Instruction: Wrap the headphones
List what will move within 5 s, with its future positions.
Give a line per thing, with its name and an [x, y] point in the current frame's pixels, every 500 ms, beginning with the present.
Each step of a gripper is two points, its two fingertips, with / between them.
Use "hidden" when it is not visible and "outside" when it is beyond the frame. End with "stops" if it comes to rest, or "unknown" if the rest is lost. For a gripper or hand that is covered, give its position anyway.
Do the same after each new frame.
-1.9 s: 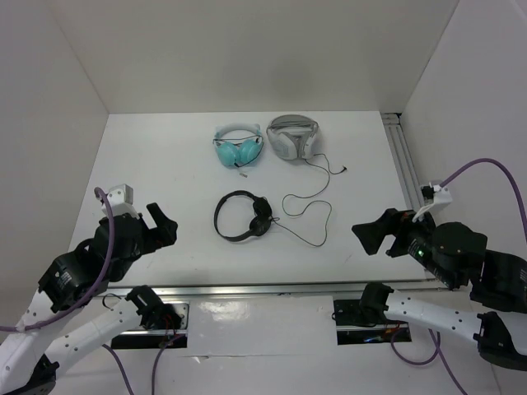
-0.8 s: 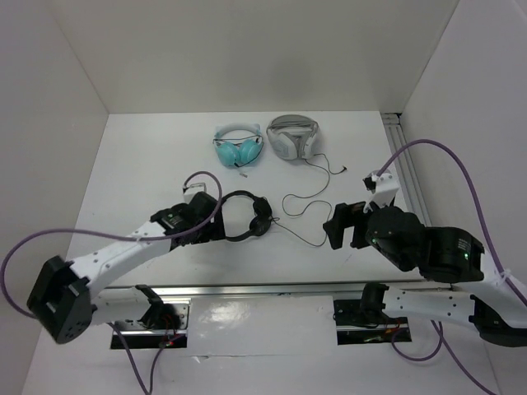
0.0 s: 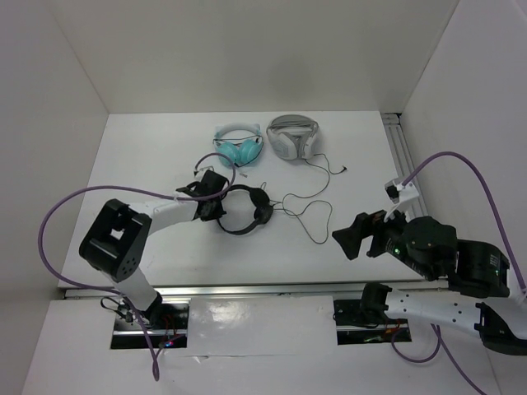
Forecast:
black wired headphones: [246, 209] [239, 204] [202, 199] [185, 198] [190, 197] [196, 196] [201, 192] [202, 190] [220, 221] [238, 250] [247, 258]
robot's left gripper: [217, 215]/[217, 215] [202, 207]/[202, 207] [161, 194]/[161, 194] [142, 193]/[142, 193] [145, 192]/[145, 192] [156, 192]/[156, 192] [160, 188]/[160, 188] [161, 186]/[161, 186] [182, 209]/[182, 209] [207, 236]/[207, 236] [234, 248]/[234, 248]
robot's right gripper: [333, 231]/[362, 221] [301, 226]/[327, 209] [264, 212]/[290, 190] [254, 229]/[272, 207] [258, 218]/[270, 204] [259, 228]/[269, 211] [256, 237]/[265, 220] [258, 232]/[259, 231] [281, 198]/[281, 198] [303, 155]/[303, 155] [267, 196]/[267, 196]

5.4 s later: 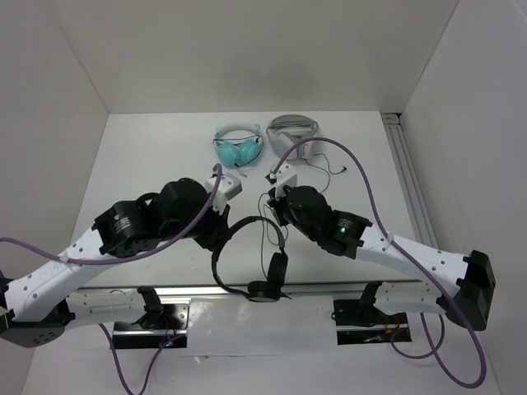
black wired headphones: [252, 261] [243, 247] [233, 215] [219, 189] [203, 171] [197, 170] [199, 184] [228, 228] [240, 257] [241, 263] [238, 249]
robot's left gripper: [231, 235]/[231, 235] [219, 225]/[219, 225] [197, 208]/[197, 208] [189, 189]/[189, 189] [159, 174]/[159, 174] [152, 167]/[152, 167] [160, 185]/[160, 185] [198, 219]/[198, 219] [222, 236]/[222, 236] [217, 242]/[217, 242] [205, 226]/[205, 226]
robot's right gripper: [271, 200]/[271, 200] [254, 222]/[254, 222] [220, 220]/[220, 220] [212, 235]/[214, 232] [233, 237]/[233, 237] [222, 264]/[222, 264] [230, 263]/[230, 263] [255, 215]/[255, 215] [264, 199]/[265, 198] [259, 198]/[261, 197] [241, 211]/[242, 210]

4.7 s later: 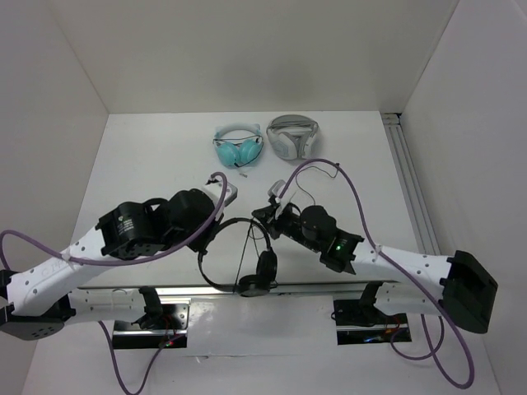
black wired headphones: [240, 259] [237, 241] [227, 206] [211, 170] [206, 183] [236, 235] [257, 278] [252, 272] [255, 237] [231, 195] [207, 170]
robot's left gripper: [214, 236]/[214, 236] [206, 221]/[206, 221] [188, 196]/[188, 196] [168, 170]/[168, 170] [164, 182]/[164, 182] [204, 216]/[204, 216] [233, 253]/[233, 253] [229, 247]/[229, 247] [226, 217]/[226, 217] [194, 184]/[194, 184] [165, 168]/[165, 168]
robot's right gripper: [253, 212]/[254, 211] [231, 222]/[233, 220] [231, 234]/[232, 232] [245, 255]/[245, 255] [234, 274]/[234, 274] [260, 228]/[260, 228] [278, 202]/[278, 202] [268, 202]/[268, 201] [246, 237]/[248, 235] [248, 253]/[249, 252] [251, 259]/[251, 259]

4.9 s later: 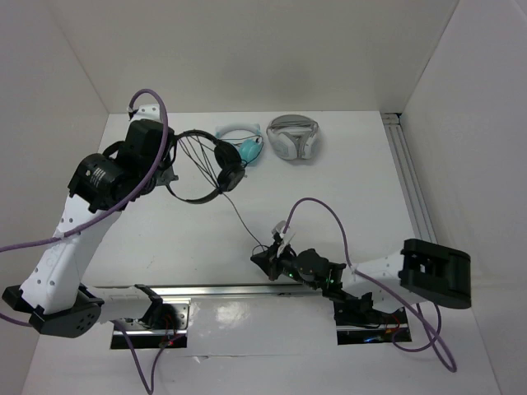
black wired headphones: [207, 166] [213, 198] [239, 237] [246, 260] [246, 264] [245, 252] [249, 238] [255, 230] [255, 224] [259, 240] [254, 248]
robot's left gripper: [165, 169]/[165, 169] [177, 194]/[177, 194] [213, 229]/[213, 229] [232, 250]/[232, 250] [219, 239]/[219, 239] [222, 228]/[222, 228] [219, 215]/[219, 215] [224, 210]/[224, 210] [219, 206]/[219, 206] [230, 220]/[230, 220] [233, 232]/[233, 232]
robot's right gripper: [251, 257]/[251, 257] [248, 257]/[248, 257] [270, 211]/[270, 211] [269, 210]/[269, 210] [264, 213]/[264, 213] [253, 221]/[254, 219] [255, 231]/[258, 227] [259, 232]/[261, 228] [263, 229]/[265, 227] [273, 201]/[273, 201] [273, 201]/[273, 201]

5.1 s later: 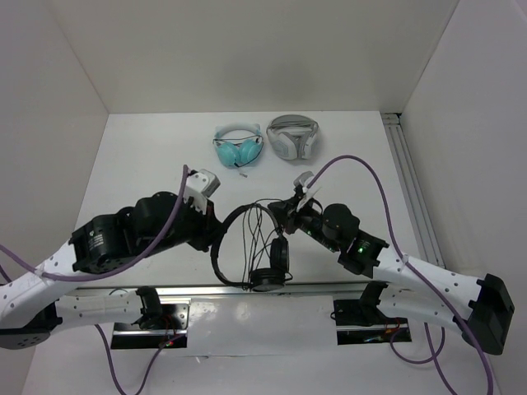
black wired headphones: [252, 249] [247, 233] [249, 221] [249, 211] [242, 211] [239, 211] [238, 209] [237, 213] [228, 207] [226, 193] [224, 196]
robot's left gripper: [227, 228]/[227, 228] [218, 214]/[218, 214] [220, 204]/[220, 204] [216, 196]/[216, 196] [208, 204]/[208, 204] [202, 212]/[202, 212] [204, 212]/[204, 212] [204, 220]/[204, 220] [193, 214]/[193, 214] [194, 206]/[204, 201] [177, 207]/[199, 193]
robot's right gripper: [269, 204]/[269, 204] [259, 222]/[266, 212] [259, 235]/[274, 211] [269, 246]/[284, 224] [288, 247]/[304, 228] [298, 222]/[321, 215] [298, 210]/[324, 206] [298, 211]/[325, 206] [292, 213]/[319, 207] [287, 218]/[314, 210] [286, 207]/[314, 199]

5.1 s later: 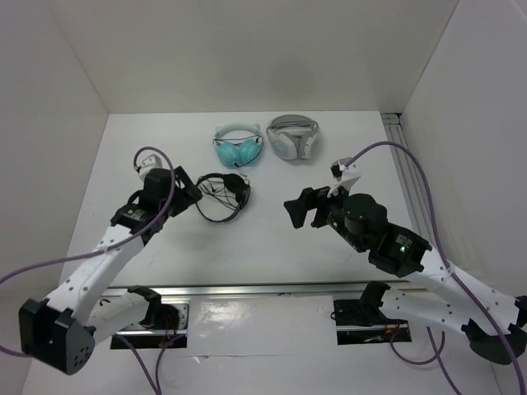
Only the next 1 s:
robot's left gripper: [175, 204]/[198, 190] [128, 218]/[154, 212] [116, 250]/[143, 247]
robot's right gripper: [286, 202]/[314, 194] [305, 202]/[334, 191] [326, 206]/[355, 194]

